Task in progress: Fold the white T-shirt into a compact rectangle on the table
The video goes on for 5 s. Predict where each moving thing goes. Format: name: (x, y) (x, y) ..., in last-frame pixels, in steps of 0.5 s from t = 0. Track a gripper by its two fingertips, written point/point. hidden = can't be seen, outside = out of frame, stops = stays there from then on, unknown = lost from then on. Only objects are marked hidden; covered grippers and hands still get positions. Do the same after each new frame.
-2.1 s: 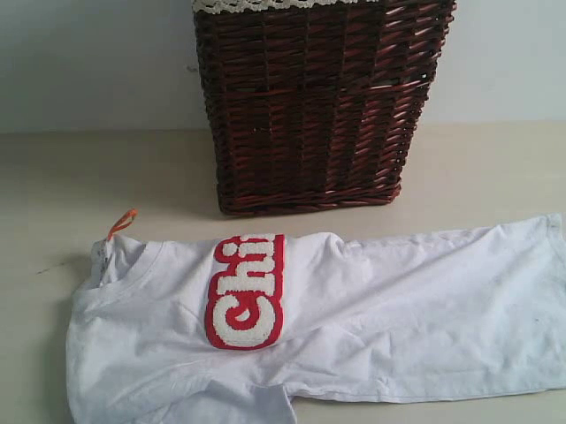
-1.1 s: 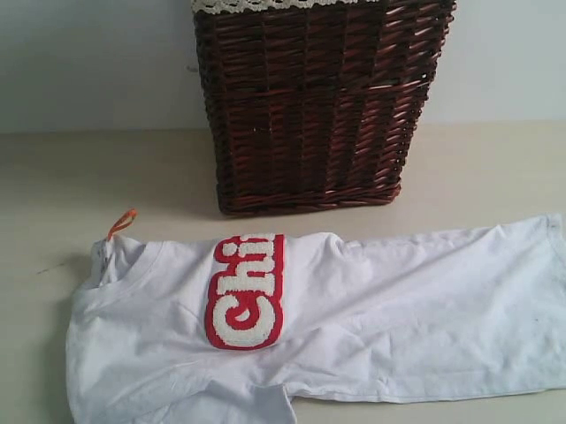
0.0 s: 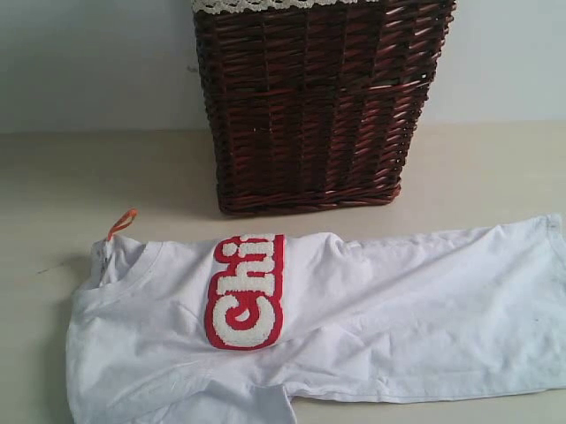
robot's left gripper: outside outside outside outside outside outside outside outside (8, 278)/(8, 278) (115, 276)/(115, 276) (154, 284)/(154, 284)

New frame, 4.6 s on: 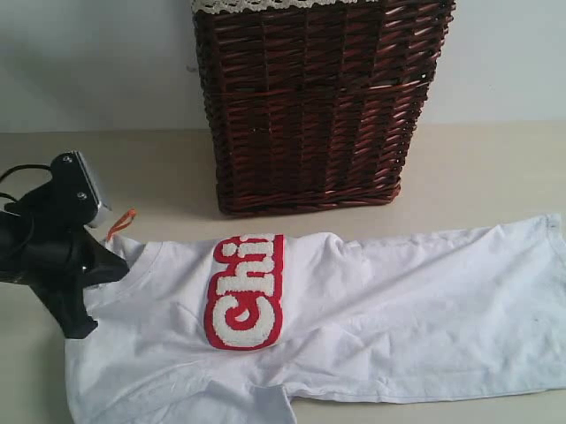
white T-shirt with red lettering: (315, 323) (315, 320) (315, 317) (315, 315) (315, 315) (315, 315) (310, 326) (301, 343) (299, 341) (299, 331) (299, 329)
robot's left gripper: (125, 271)/(125, 271) (156, 268)/(156, 268) (154, 188)/(155, 189) (86, 416)/(86, 417) outside outside outside outside (115, 390)/(115, 392) (109, 280)/(111, 281) (103, 279)/(104, 280)

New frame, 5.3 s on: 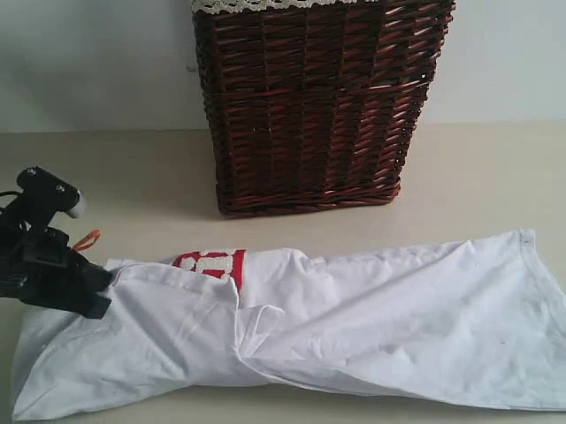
robot's left gripper: (106, 278)/(107, 279) (96, 260)/(118, 272) (188, 270)/(199, 291) (204, 287)/(217, 305) (190, 240)/(207, 256) (42, 274)/(68, 278) (13, 291)/(71, 283) (32, 316)/(87, 302) (57, 306)/(106, 288) (30, 279)/(84, 271) (11, 306)/(69, 306)

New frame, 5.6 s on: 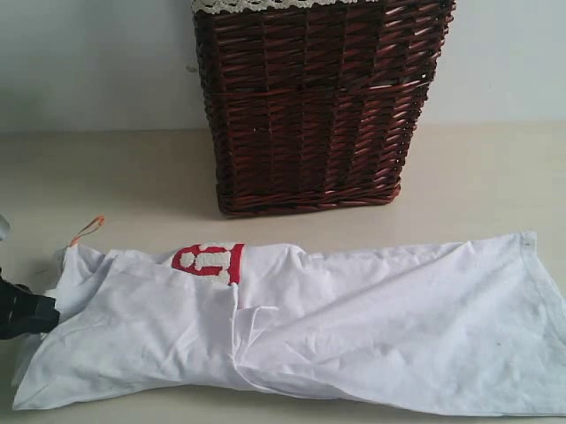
white T-shirt with red lettering: (300, 323) (301, 323) (302, 322) (302, 324) (302, 324) (307, 322) (306, 324) (300, 324) (289, 323) (275, 322) (274, 321)
robot's left gripper: (50, 320)/(56, 320) (81, 309)/(85, 308) (69, 309)/(93, 308) (73, 331)/(93, 330) (75, 327)/(79, 327) (97, 290)/(100, 290) (92, 286)/(97, 286) (79, 312)/(86, 313) (37, 318)/(41, 319) (17, 294)/(21, 295) (26, 287)/(37, 288)

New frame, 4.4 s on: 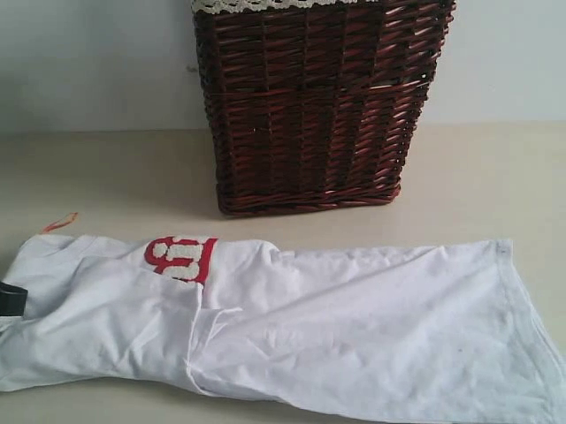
white T-shirt with red lettering: (276, 322) (273, 322) (277, 319) (285, 318) (292, 319) (287, 320) (282, 321) (278, 320) (276, 317) (268, 315) (248, 315)
robot's left gripper: (18, 298)/(23, 298) (21, 290)/(30, 291) (48, 261)/(52, 261) (87, 245)/(90, 246) (113, 254)/(116, 255) (72, 253)/(75, 254) (71, 281)/(86, 285) (80, 281)/(117, 292) (74, 304)/(108, 313) (69, 307)/(74, 309) (50, 268)/(56, 269)

